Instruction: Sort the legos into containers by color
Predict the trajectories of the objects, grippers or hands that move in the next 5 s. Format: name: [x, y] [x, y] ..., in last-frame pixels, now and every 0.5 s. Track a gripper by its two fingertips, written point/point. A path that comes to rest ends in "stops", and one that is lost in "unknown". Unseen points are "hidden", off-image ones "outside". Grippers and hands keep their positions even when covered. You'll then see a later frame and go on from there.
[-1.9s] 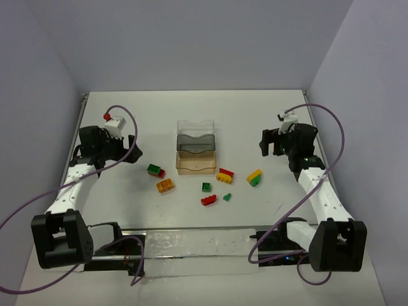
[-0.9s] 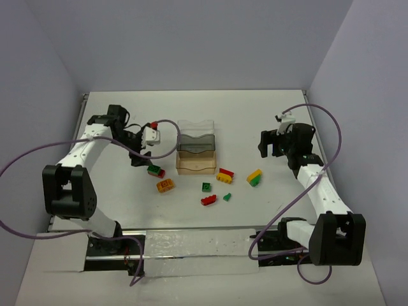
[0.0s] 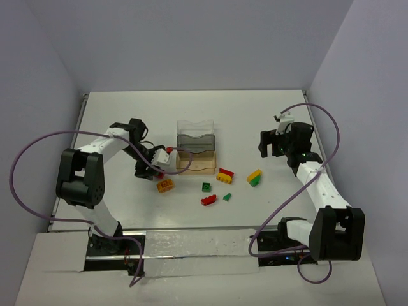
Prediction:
rounded green lego brick: [154, 170] [154, 170] [154, 170] [155, 168] [161, 143] [167, 145] [170, 148] [172, 149] [173, 151] [168, 146] [158, 130]
flat red lego brick: [157, 173] [157, 173] [157, 173] [158, 171] [164, 146] [171, 149] [174, 152] [175, 154] [178, 157] [181, 158] [191, 146]
robot's left gripper: [158, 165]/[153, 180] [158, 164]/[155, 173] [158, 164]/[156, 172] [158, 167]/[157, 173] [162, 133]/[163, 139] [170, 145]/[169, 150] [174, 147]/[173, 152] [176, 147]/[175, 152] [177, 144]/[174, 155] [176, 148]/[175, 152] [155, 120]/[156, 124]
robot's right gripper: [259, 147]/[279, 142] [259, 147]/[279, 142] [259, 147]/[279, 142] [259, 147]/[279, 142] [219, 133]/[232, 120] [189, 146]/[197, 132] [176, 150]/[182, 137] [175, 150]/[178, 144] [178, 154]/[180, 148] [179, 154]/[181, 147] [190, 152]/[192, 145]

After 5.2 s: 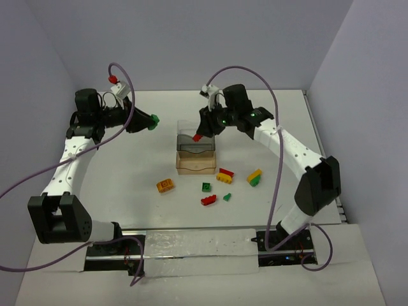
rounded green lego brick: [153, 122] [148, 117] [154, 118] [168, 125] [180, 135] [186, 144] [190, 147] [193, 146] stops
flat red lego brick: [199, 136] [204, 120] [206, 121] [202, 127] [198, 130] stops
orange-yellow oval lego brick: [165, 185] [165, 185] [165, 185] [165, 185] [165, 185] [165, 185] [165, 185] [165, 185] [165, 185] [164, 186] [175, 168]
robot's left gripper: [152, 118]/[155, 121] [146, 112]/[150, 114] [154, 114]/[158, 117] [165, 122]/[169, 124] [181, 131]/[185, 133] [184, 137]/[188, 140] [178, 129]/[188, 138] [158, 176]/[165, 189] [159, 183]/[167, 195] [161, 184]/[164, 189] [170, 169]/[172, 175]
robot's right gripper: [197, 132]/[202, 128] [202, 114]/[209, 112] [202, 118]/[210, 116] [197, 121]/[215, 116] [214, 114]/[234, 109] [232, 126]/[252, 121] [234, 133]/[254, 128] [236, 141]/[255, 134] stops

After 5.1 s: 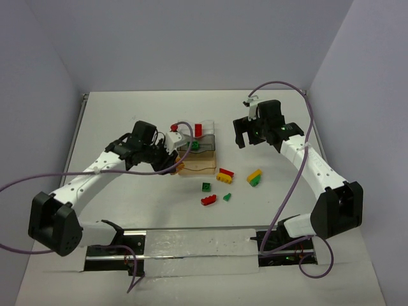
orange-yellow oval lego brick: [177, 166] [183, 154] [185, 160] [186, 163] stops
long yellow lego brick: [254, 175] [254, 175] [254, 175] [254, 175] [254, 175] [254, 175] [254, 175] [254, 175] [254, 175] [253, 175] [250, 165]
sloped green lego brick: [256, 181] [256, 181] [256, 181] [256, 181] [256, 181] [256, 181] [256, 181] [256, 181] [255, 181] [254, 181] [249, 171]
robot's left gripper: [173, 165]/[176, 171] [178, 155]/[182, 159] [177, 153]/[187, 163] [180, 143]/[190, 155] [179, 142]/[190, 156] [187, 153]/[192, 169] stops
robot's right gripper: [237, 141]/[256, 134] [236, 141]/[256, 134] [237, 151]/[256, 142] [248, 162]/[264, 152] [255, 174]/[270, 163] [274, 171]/[276, 153] [270, 172]/[265, 157] [263, 174]/[257, 163] [261, 179]/[255, 170] [260, 177]/[256, 171] [259, 176]/[256, 171]

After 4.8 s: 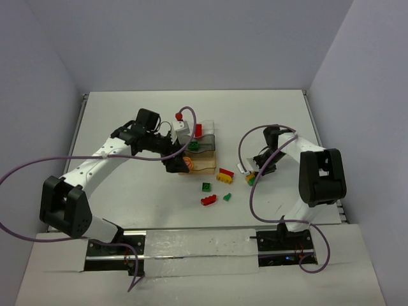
long yellow lego brick: [252, 175] [246, 151] [228, 130] [214, 126] [211, 129] [210, 129] [210, 129] [217, 123] [218, 125] [216, 132] [214, 137]
sloped green lego brick: [253, 180] [244, 156] [223, 133] [209, 129] [207, 131] [206, 132] [206, 132] [201, 142] [188, 140] [180, 136] [182, 141]
robot's left gripper: [185, 156]/[189, 170] [184, 150]/[191, 161] [191, 130]/[201, 133] [194, 130]/[203, 129] [198, 131]/[205, 129] [201, 132]/[205, 130] [203, 133]/[205, 132] [198, 142]/[201, 142] [181, 138]/[186, 138] [174, 135]/[180, 135] [177, 137]/[183, 138]
robot's right gripper: [260, 176]/[256, 171] [253, 162]/[254, 156] [225, 140]/[229, 136] [214, 139]/[219, 136] [213, 140]/[218, 137] [212, 140]/[217, 136] [212, 141]/[218, 137] [220, 135]/[226, 131] [222, 137]/[227, 133] [221, 140]/[226, 137] [220, 146]/[225, 142]

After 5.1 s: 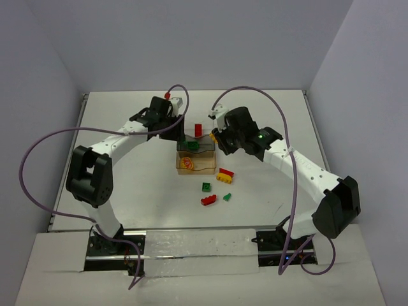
long yellow lego brick: [214, 138] [210, 148] [203, 158] [201, 162] [202, 165] [203, 165] [203, 165] hidden hidden hidden [203, 165]
long red lego brick: [208, 200] [208, 200] [208, 200] [208, 200] [208, 200] [208, 200] hidden hidden [208, 200] [207, 197] [205, 148]
robot's left gripper: [175, 138]/[185, 139] [162, 122]/[180, 123] [143, 118]/[158, 118] [146, 120]/[161, 120] [147, 120]/[161, 120] [149, 121]/[161, 122] [151, 121]/[162, 123] [151, 123]/[162, 125] [151, 123]/[162, 125] [148, 123]/[159, 124] [145, 116]/[157, 117]
robot's right gripper: [220, 147]/[224, 143] [217, 155]/[220, 151] [208, 164]/[210, 158] [209, 164]/[211, 159] [204, 168]/[212, 150] [209, 203]/[205, 183] [211, 210]/[206, 196] [209, 206]/[205, 194] [207, 203]/[205, 197] [203, 193]/[202, 187] [201, 133]/[202, 128]

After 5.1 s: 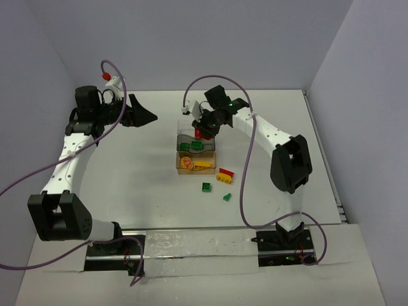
robot's left gripper: [145, 115]/[157, 116] [146, 114]/[157, 115] [142, 114]/[154, 114] [143, 115]/[154, 115] [142, 116]/[154, 118] [192, 161]/[196, 177] [203, 172]/[203, 188] [208, 175]/[206, 191] [208, 180]/[206, 194] [206, 186]/[205, 192] [192, 130]/[196, 135]
robot's right gripper: [203, 136]/[204, 131] [203, 127]/[204, 122] [204, 126]/[206, 121] [203, 130]/[207, 118] [203, 134]/[208, 122] [230, 157]/[239, 147] [248, 148]/[265, 139] [251, 146]/[268, 139] [250, 147]/[267, 139] stops

